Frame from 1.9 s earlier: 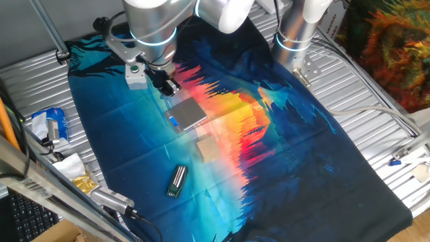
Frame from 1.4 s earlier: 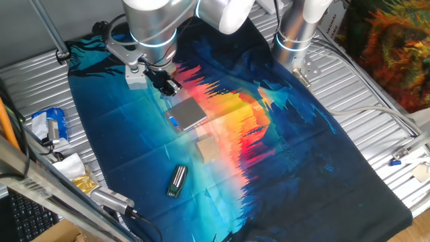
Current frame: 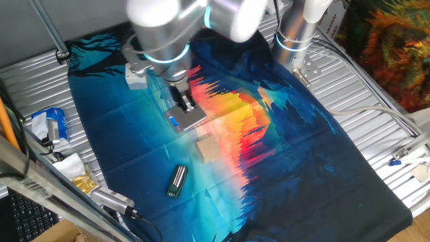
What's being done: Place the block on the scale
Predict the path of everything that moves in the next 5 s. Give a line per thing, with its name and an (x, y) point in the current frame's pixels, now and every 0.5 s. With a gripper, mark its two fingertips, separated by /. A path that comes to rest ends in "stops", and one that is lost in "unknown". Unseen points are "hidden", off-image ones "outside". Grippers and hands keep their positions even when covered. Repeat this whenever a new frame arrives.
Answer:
wooden block: (208, 149) (208, 149) (208, 149) (208, 149) (208, 149) (208, 150) (209, 151) (209, 150) (206, 142) (202, 127) (199, 115)
gripper: (185, 108)/(185, 108) (194, 123)/(192, 120) (200, 137)/(195, 126) (204, 146)/(197, 132) (205, 154)/(196, 135) (208, 161)/(197, 136) (208, 161)/(201, 142) (207, 159)/(201, 143) (205, 150)/(200, 136) (201, 131)/(194, 118) (199, 115)/(191, 103)

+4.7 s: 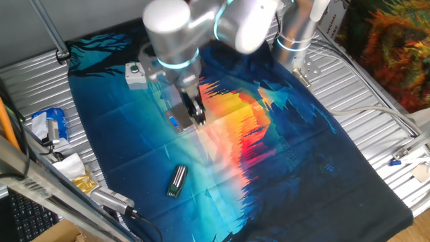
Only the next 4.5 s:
wooden block: (200, 119) (198, 113) (195, 108) (192, 104) (189, 108) (187, 110) (185, 110) stops
gripper: (200, 123)/(192, 110) (197, 112)/(189, 100) (194, 111)/(186, 99) (192, 106)/(183, 95) (189, 111)/(180, 99) (185, 113)/(177, 102) stops

